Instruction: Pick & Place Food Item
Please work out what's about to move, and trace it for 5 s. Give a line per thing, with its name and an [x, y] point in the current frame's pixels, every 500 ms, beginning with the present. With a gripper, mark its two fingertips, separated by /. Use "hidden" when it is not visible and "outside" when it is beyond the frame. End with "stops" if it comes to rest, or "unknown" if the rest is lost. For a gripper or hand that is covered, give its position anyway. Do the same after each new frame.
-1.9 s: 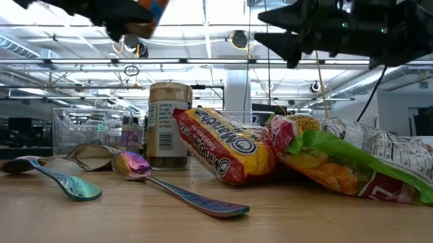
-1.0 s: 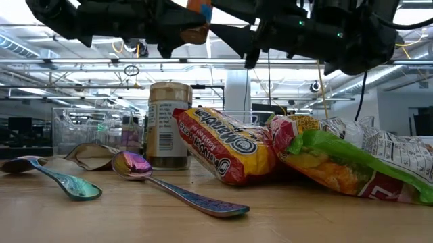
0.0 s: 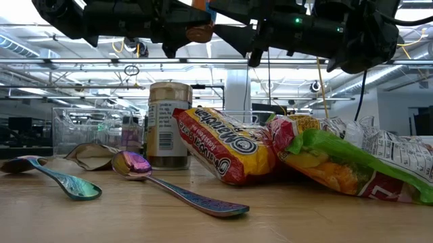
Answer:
orange spice bottle: [202, 17] [202, 9] [201, 15] [201, 19] [201, 23] [201, 26] [201, 29] [200, 31] [199, 35] [199, 38] [199, 41]
robot's left gripper: [213, 29]/[211, 16] [213, 26]/[210, 13] [212, 28]/[210, 15] [212, 32]/[210, 20] [212, 37]/[210, 22] [214, 47]/[211, 27] [212, 41]/[207, 25] [208, 10]/outside [217, 24]/[211, 4] [213, 27]/[208, 10] [210, 30]/[206, 17]
robot's right gripper: [208, 11]/[212, 31] [202, 4]/[208, 22] [196, 5]/[201, 24] [194, 9]/[200, 26] [195, 13]/[199, 25] [195, 14]/[199, 26] [193, 18]/[197, 30] [192, 20]/[196, 32] [191, 24]/[195, 36] [191, 27]/[195, 39] [191, 28]/[195, 40]

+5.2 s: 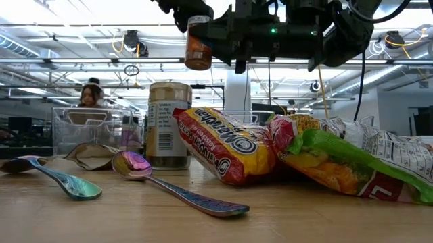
orange spice bottle: [199, 42] [187, 39] [168, 37] [128, 47] [116, 86] [111, 101] [109, 113] [108, 124] [107, 131] [107, 133] [109, 136]
robot's left gripper: [210, 31]/[205, 18] [207, 33]/[202, 23] [176, 20]/[174, 13] [132, 36]/[133, 31] [122, 76]/[127, 74] [110, 87]/[120, 87] [108, 107]/[119, 108] [107, 114]/[119, 115] [107, 116]/[119, 117] [107, 115]/[120, 116] [108, 121]/[120, 122]
robot's right gripper: [191, 28]/[195, 40] [191, 21]/[197, 39] [201, 12]/[206, 29] [215, 35]/[222, 48] [221, 36]/[226, 50] [227, 50]/[232, 63] stops

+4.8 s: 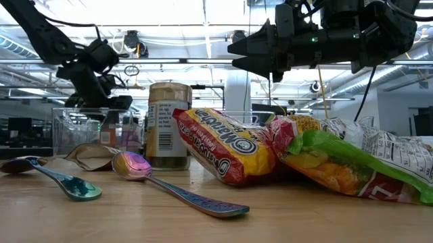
robot's left gripper: [107, 121]/[119, 122] [109, 122]/[121, 122] [109, 121]/[122, 121] [108, 121]/[124, 120] [108, 119]/[123, 120] [114, 100]/[128, 96] [138, 80]/[141, 67] [144, 55]/[137, 39] [125, 98]/[115, 77] [85, 134]/[87, 111] [43, 93]/[27, 51]
robot's right gripper: [227, 49]/[232, 62] [227, 49]/[232, 62] [227, 49]/[232, 62] [227, 49]/[232, 62] [227, 49]/[232, 62] [227, 49]/[232, 62] [227, 50]/[232, 61] [227, 48]/[232, 58] [228, 51]/[235, 61] [228, 61]/[235, 70] [228, 68]/[232, 77]

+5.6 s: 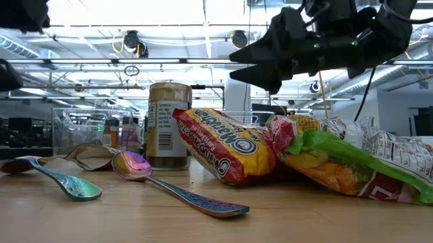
white and teal snack bag: hidden hidden hidden hidden hidden [32, 26] [111, 31] [181, 40] [200, 46] [202, 44] [204, 41]
robot's left gripper: outside outside outside outside outside outside outside outside [201, 8]/[201, 8] stops
robot's right gripper: [229, 57]/[230, 74] [232, 54]/[233, 72] [235, 63]/[237, 80] [238, 68]/[239, 84] [238, 68]/[238, 82] [232, 15]/[232, 36] outside outside [196, 2]/[213, 13] [202, 11]/[212, 16] [207, 16]/[207, 16]

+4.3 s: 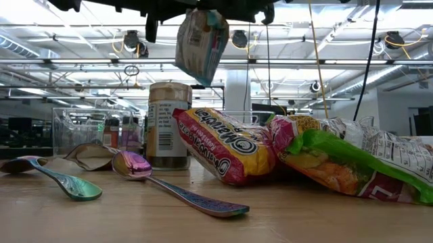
white and teal snack bag: [202, 45] [203, 42] [206, 36] [234, 24] [269, 37] [303, 57] [327, 66] [336, 79] [340, 98] [344, 117] [350, 130]
robot's left gripper: [201, 5]/[201, 5] [201, 6]/[201, 6] [202, 5]/[202, 3] outside [167, 14]/[173, 4] [168, 44]/[171, 37] [165, 61]/[164, 56] [165, 69]/[162, 63] stops
robot's right gripper: [199, 9]/[214, 16] [206, 15]/[208, 16] [207, 11]/[207, 11] outside [273, 11]/[273, 11] [304, 33]/[304, 33] [329, 46]/[329, 46] [330, 61]/[330, 61] [343, 93]/[343, 93] [346, 97]/[346, 97] [351, 107]/[351, 107]

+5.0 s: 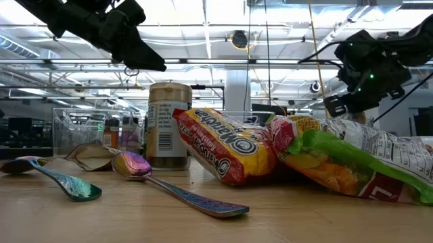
robot's left gripper: [167, 69]/[165, 63] [167, 69]/[165, 63] [167, 69]/[165, 63] [167, 69]/[165, 63] [167, 69]/[166, 63] [165, 74]/[166, 71] [163, 77]/[158, 73] [156, 60]/[142, 47] [172, 78]/[160, 66] [171, 89]/[162, 82] [167, 94]/[157, 85]
robot's right gripper: [351, 107]/[351, 107] [352, 110]/[352, 110] [352, 110]/[353, 110] [349, 109]/[353, 107] [348, 104]/[352, 102] [318, 80]/[321, 80] [279, 53]/[279, 56] [261, 31]/[260, 43] [264, 44]/[258, 63] [265, 52]/[259, 69] [266, 61]/[260, 77]

